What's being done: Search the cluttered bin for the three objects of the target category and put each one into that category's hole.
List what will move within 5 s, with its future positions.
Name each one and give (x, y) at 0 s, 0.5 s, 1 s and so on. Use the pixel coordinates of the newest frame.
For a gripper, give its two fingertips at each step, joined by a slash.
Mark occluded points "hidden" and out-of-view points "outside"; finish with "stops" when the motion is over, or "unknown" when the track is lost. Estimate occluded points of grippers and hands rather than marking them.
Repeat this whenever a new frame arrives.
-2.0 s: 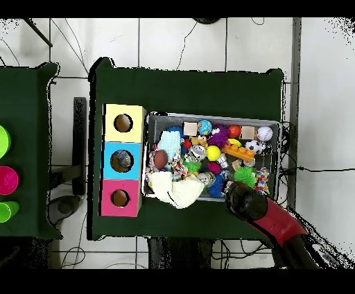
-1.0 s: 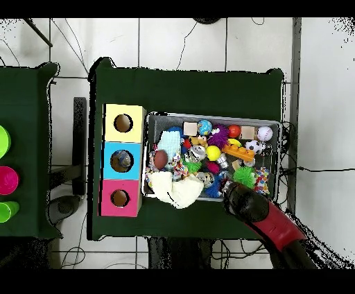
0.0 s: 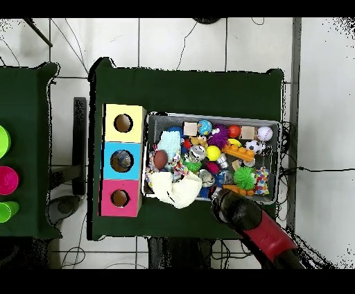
blue spiky ball: (209, 190) (208, 189) (211, 186) (211, 187) (210, 192) (218, 189) (233, 181) (253, 174) (266, 164) (260, 158) (260, 159)
crushed silver can: (206, 178) (205, 177) (206, 171) (207, 169) stops
gripper: (213, 190)/(221, 195) (211, 191)/(218, 196) (215, 194)/(215, 194) (216, 193)/(216, 193) (217, 196)/(217, 196) (227, 191)/(227, 191) (246, 181)/(246, 181) (265, 178)/(265, 178) (276, 165)/(276, 165) (269, 158)/(269, 158) (267, 157)/(269, 158)

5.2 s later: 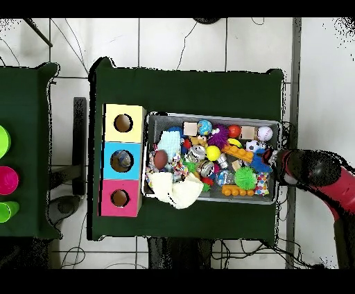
gripper: (264, 156)/(273, 160) (263, 156)/(273, 160) (261, 164)/(271, 167) (257, 169)/(267, 173) (251, 171)/(261, 175) (229, 182)/(238, 187) (216, 188)/(225, 193) (215, 187)/(223, 192) (216, 189)/(225, 194) (221, 188)/(230, 193) (226, 188)/(234, 193)

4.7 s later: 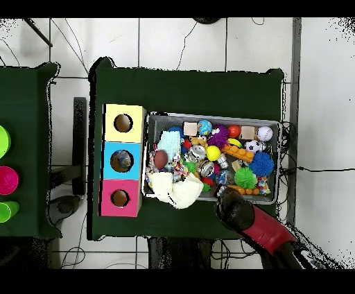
gripper: (223, 187)/(232, 193) (227, 188)/(235, 194) (227, 186)/(236, 192) (228, 183)/(236, 189) (231, 178)/(240, 184) (228, 180)/(236, 186) (224, 176)/(232, 183) (221, 175)/(229, 182) (218, 177)/(225, 184) stops

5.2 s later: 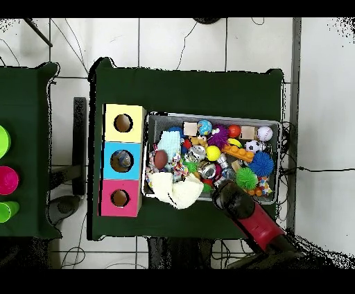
crushed clear plastic bottle: (227, 176) (228, 176) (228, 176) (228, 175) (229, 175) (232, 173) (234, 169) (235, 169) (235, 169) (235, 166) (235, 164)
gripper: (218, 179)/(224, 185) (220, 180)/(220, 180) (220, 180)/(220, 180) (219, 182)/(219, 182) (221, 184)/(221, 184) (230, 180)/(230, 180) (232, 177)/(232, 177) (233, 176)/(233, 176) (233, 176)/(233, 176) (233, 176)/(233, 176) (234, 169)/(234, 169)

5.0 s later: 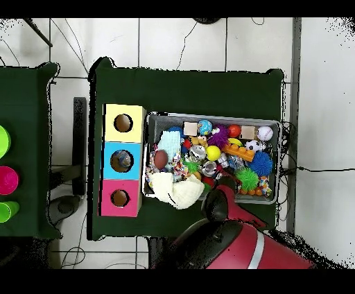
gripper: (234, 170)/(234, 170) (236, 166)/(236, 166) (237, 169)/(237, 169) (235, 173)/(241, 177) (228, 179)/(237, 184) (229, 178)/(238, 184) (235, 174)/(244, 180) (247, 157)/(256, 163) (248, 150)/(256, 156) (245, 148)/(254, 154) (245, 147)/(253, 153)

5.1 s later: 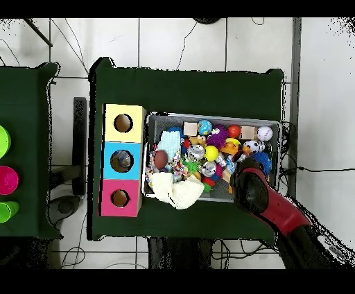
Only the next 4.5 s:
gripper: (245, 148)/(253, 153) (244, 149)/(253, 154) (244, 150)/(253, 155) (241, 151)/(250, 156) (240, 152)/(249, 158) (241, 152)/(250, 158) (240, 151)/(249, 157) (234, 153)/(244, 159) (241, 154)/(251, 160) (245, 157)/(255, 163)

